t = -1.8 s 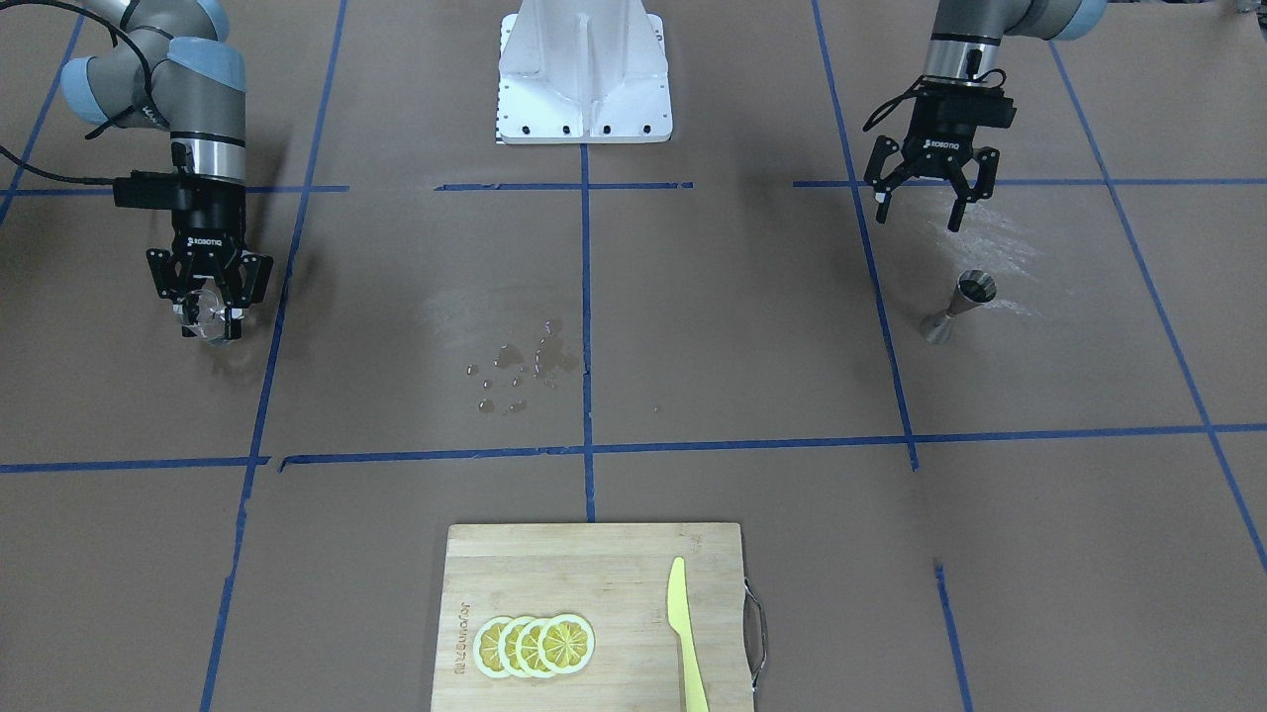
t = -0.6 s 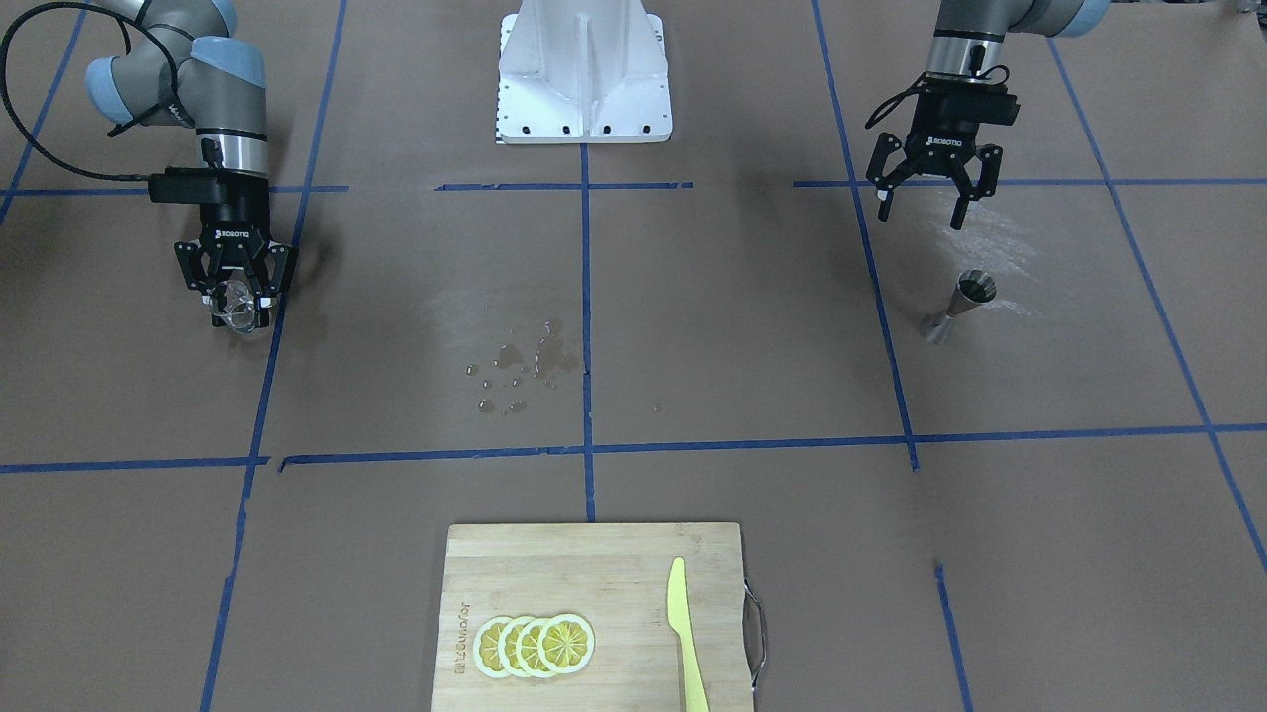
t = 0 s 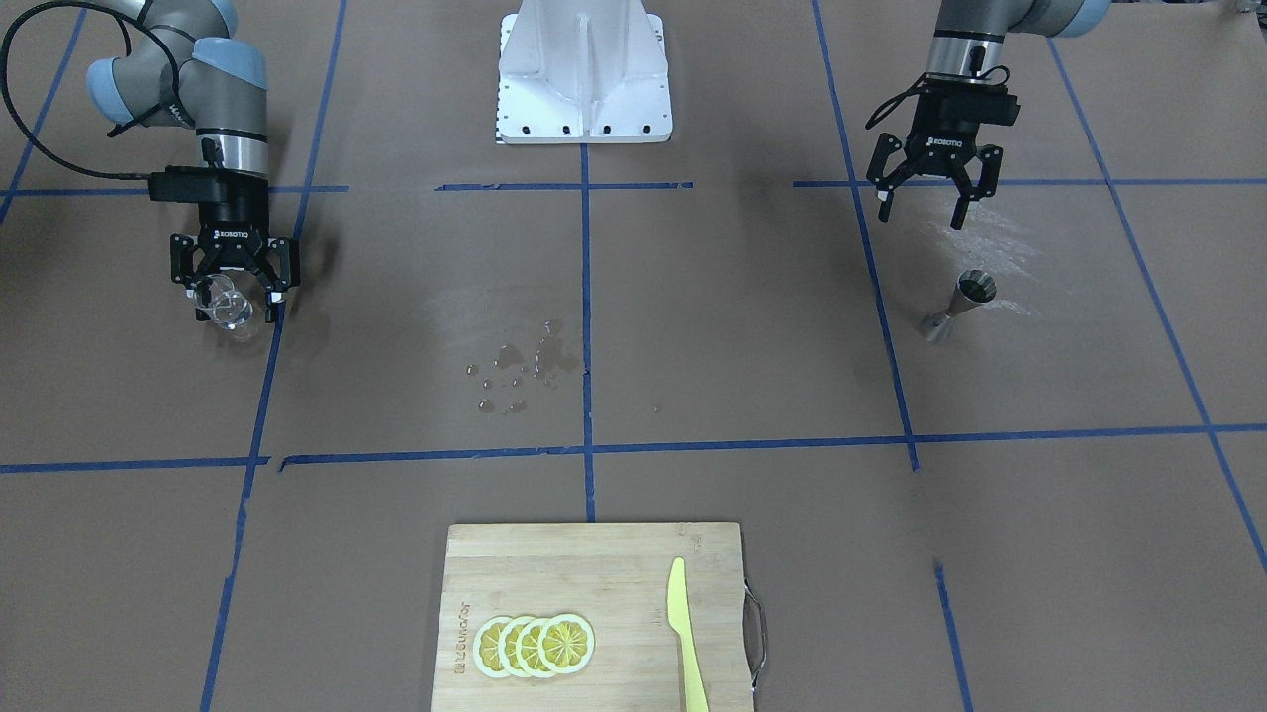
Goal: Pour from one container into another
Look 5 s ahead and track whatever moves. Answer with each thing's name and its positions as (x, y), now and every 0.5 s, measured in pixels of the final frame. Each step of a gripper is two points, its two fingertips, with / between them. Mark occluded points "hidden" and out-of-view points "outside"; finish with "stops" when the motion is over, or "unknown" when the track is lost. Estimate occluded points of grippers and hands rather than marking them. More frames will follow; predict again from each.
robot's left gripper: (952, 230)/(885, 222) (951, 231)/(884, 223) (948, 231)/(881, 223) (945, 230)/(878, 221) (933, 221)/(867, 210) (919, 208)/(855, 192) (916, 203)/(853, 186) (934, 189)/(872, 168) (935, 151)/(877, 121) (956, 133)/(901, 94) (1031, 207)/(969, 169)
robot's right gripper: (270, 324)/(209, 322) (274, 321)/(205, 319) (270, 321)/(201, 319) (266, 317)/(197, 315) (250, 307)/(181, 304) (246, 260)/(178, 260) (271, 202)/(205, 206) (273, 109)/(200, 108) (227, 76)/(143, 75) (170, 83)/(70, 86) (75, 120)/outside

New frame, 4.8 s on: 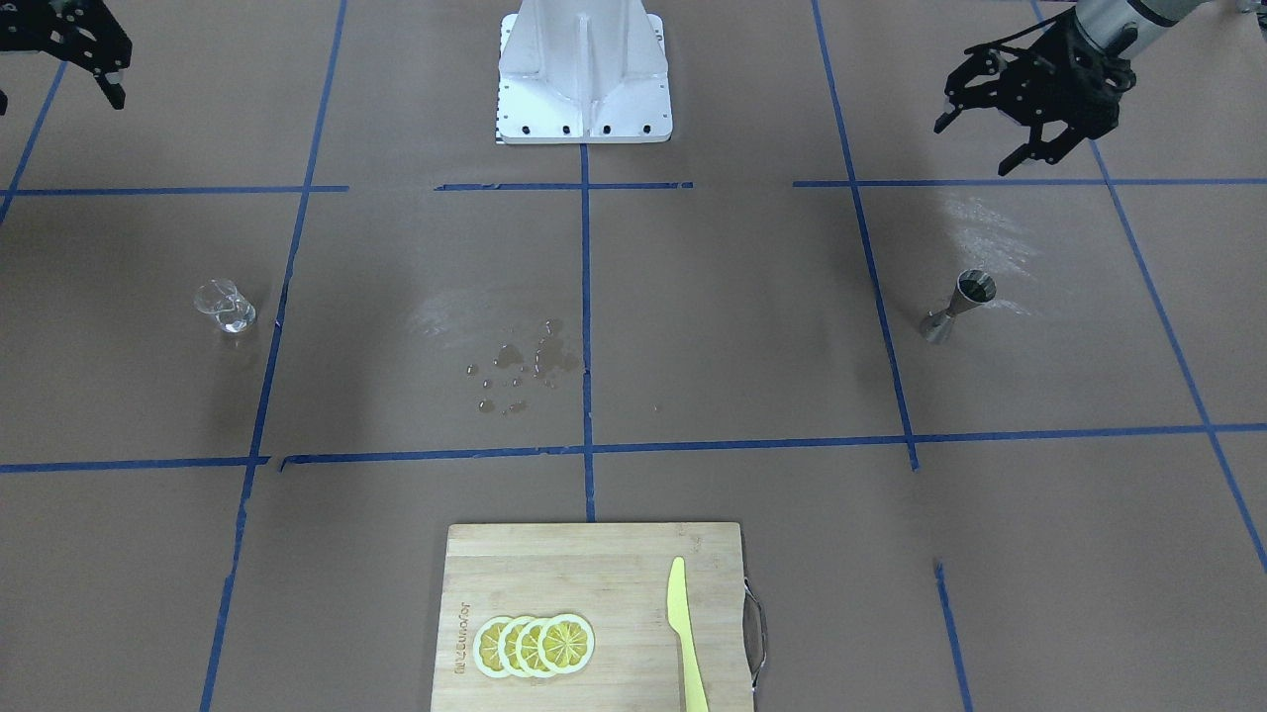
robot's left gripper: (997, 170)/(939, 131) (1122, 280)/(1050, 245) outside/(1201, 341) outside outside outside outside outside outside stops
robot's right gripper: (116, 101)/(9, 108) outside outside outside outside outside outside outside stops

